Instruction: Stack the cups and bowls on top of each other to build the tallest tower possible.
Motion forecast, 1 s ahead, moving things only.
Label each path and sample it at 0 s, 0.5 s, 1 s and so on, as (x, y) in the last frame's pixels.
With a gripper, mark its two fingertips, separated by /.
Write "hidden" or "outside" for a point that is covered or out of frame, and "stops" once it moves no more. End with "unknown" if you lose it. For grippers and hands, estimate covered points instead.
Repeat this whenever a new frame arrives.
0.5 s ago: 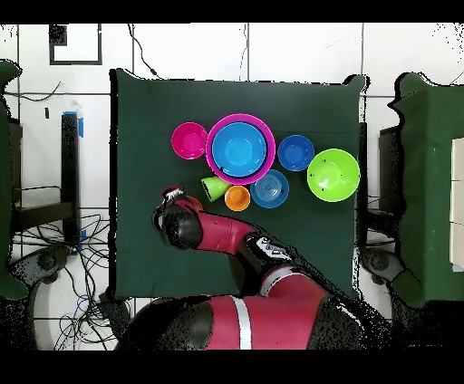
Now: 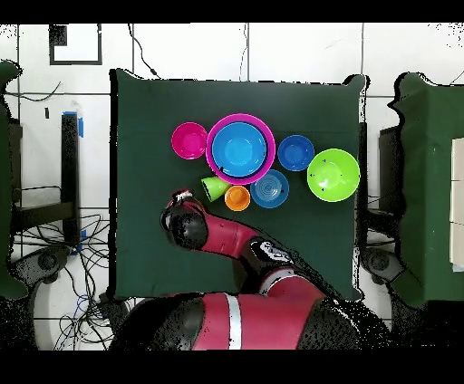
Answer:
gripper: (185, 191)/(190, 203) (192, 196)/(196, 208) (194, 198)/(196, 205)

